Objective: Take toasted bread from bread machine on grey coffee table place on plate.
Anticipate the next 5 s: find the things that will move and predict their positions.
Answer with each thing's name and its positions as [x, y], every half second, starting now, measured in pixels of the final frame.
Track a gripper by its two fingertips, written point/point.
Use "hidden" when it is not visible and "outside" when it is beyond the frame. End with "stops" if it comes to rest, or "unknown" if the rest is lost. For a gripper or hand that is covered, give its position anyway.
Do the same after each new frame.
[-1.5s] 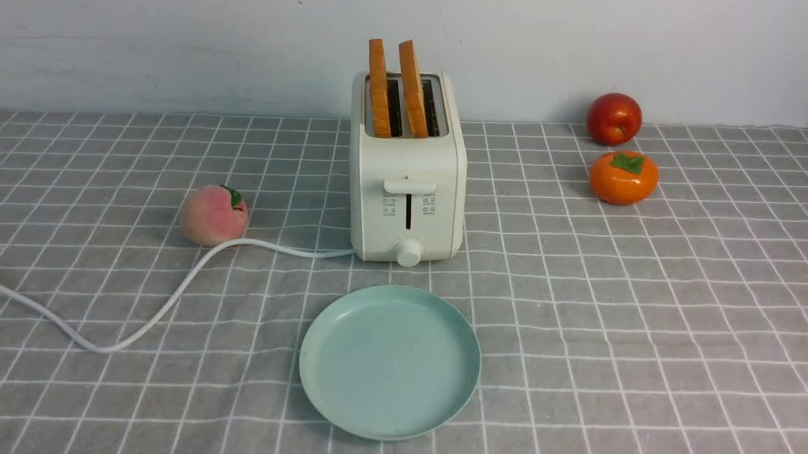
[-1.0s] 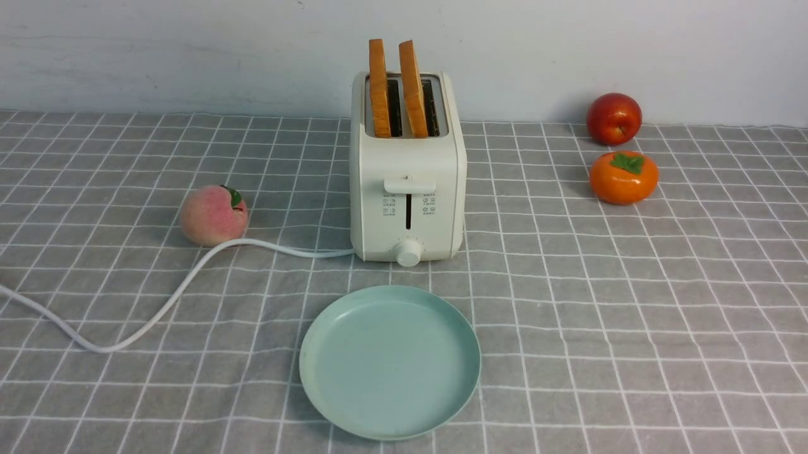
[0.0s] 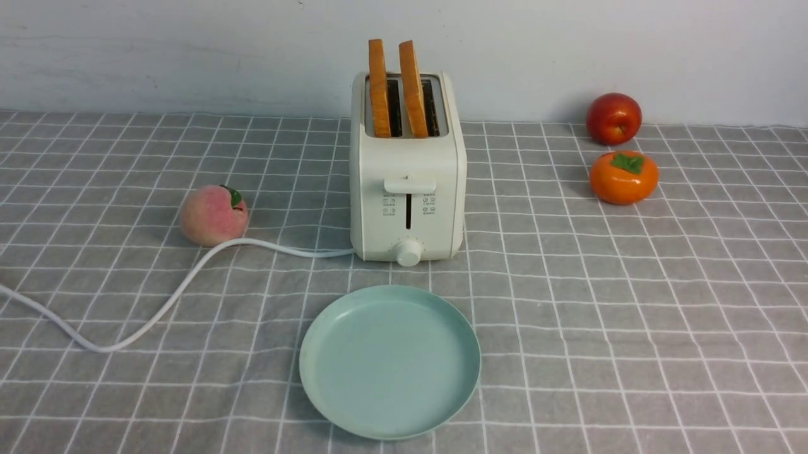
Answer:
toast slice: [379, 96] [379, 96] [379, 96] [379, 96] [378, 95] [379, 88] [383, 94] [375, 266] [418, 333] [394, 359] [394, 359]
robot's left gripper: outside outside [58, 271]/[58, 271] [282, 78]/[282, 78] [356, 78]/[390, 72] [358, 104]/[384, 99] [350, 6]/[358, 4] [334, 226]/[342, 224] [375, 310]/[381, 307] [302, 318]/[343, 318] [200, 273]/[200, 273]
robot's right gripper: outside outside outside outside outside outside outside outside outside outside [730, 177]/[741, 178]

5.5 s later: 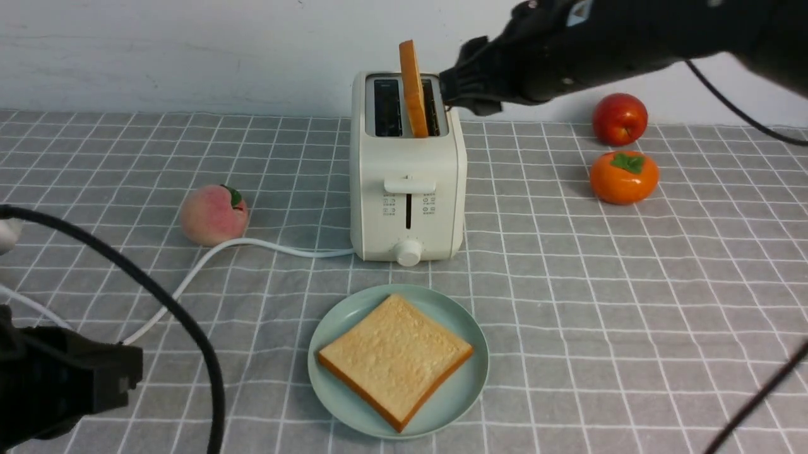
toast slice: [413, 96] [412, 96] [468, 10] [441, 244] [418, 310] [412, 328] [413, 338] stops
robot's left gripper: [137, 364]/[137, 364] [106, 402]/[106, 402] [101, 401]/[101, 401] [100, 366]/[100, 366] [99, 384]/[99, 384] [93, 400]/[93, 400] [93, 399]/[93, 399] [105, 368]/[105, 368] [107, 384]/[107, 384] [99, 411]/[99, 411] [54, 414]/[54, 414]
robot's right gripper: [446, 93]/[481, 82] [382, 109]/[418, 92] outside [467, 174]/[476, 174] [398, 283]/[406, 285] [434, 273]/[474, 268] [677, 139]/[678, 139] outside outside stops

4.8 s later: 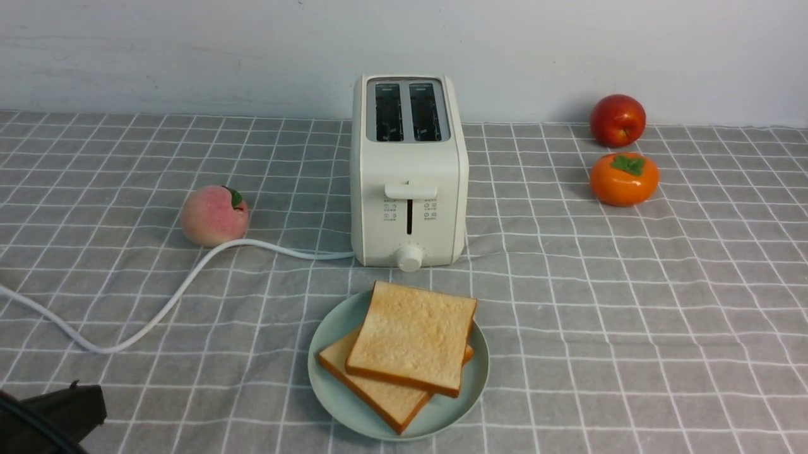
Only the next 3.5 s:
robot's left gripper: [95, 406]/[95, 406] outside outside stops

